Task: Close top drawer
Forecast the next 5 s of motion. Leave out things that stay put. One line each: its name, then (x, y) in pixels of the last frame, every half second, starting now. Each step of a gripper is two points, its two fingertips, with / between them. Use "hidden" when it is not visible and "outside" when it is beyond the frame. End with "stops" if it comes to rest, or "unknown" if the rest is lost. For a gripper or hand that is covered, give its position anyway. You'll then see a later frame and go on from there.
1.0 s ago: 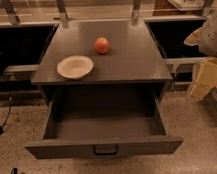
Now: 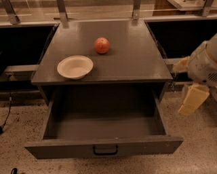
gray drawer with black handle: (104, 120) (104, 120) (104, 120) (104, 120) (104, 120) (104, 120) (104, 120) (104, 117) (104, 110) (104, 106) (104, 104)
robot gripper with yellow fingers: (172, 70)/(181, 113) (165, 105)/(167, 126) (157, 127)/(158, 140) (149, 141)/(150, 153) (141, 155)/(142, 167) (137, 154)/(138, 165) (133, 153)/(133, 163) (131, 147)/(133, 164) (134, 132)/(141, 173) (133, 132)/(136, 173) (130, 134)/(129, 158)

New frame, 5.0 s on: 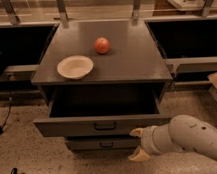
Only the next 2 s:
gray drawer with black handle: (104, 104) (104, 104) (104, 103) (104, 95) (104, 91)
robot gripper with yellow fingers: (130, 134)/(129, 158) (128, 132)/(127, 143) (127, 127)/(124, 144) (130, 114)/(123, 148) (132, 109)/(123, 149)

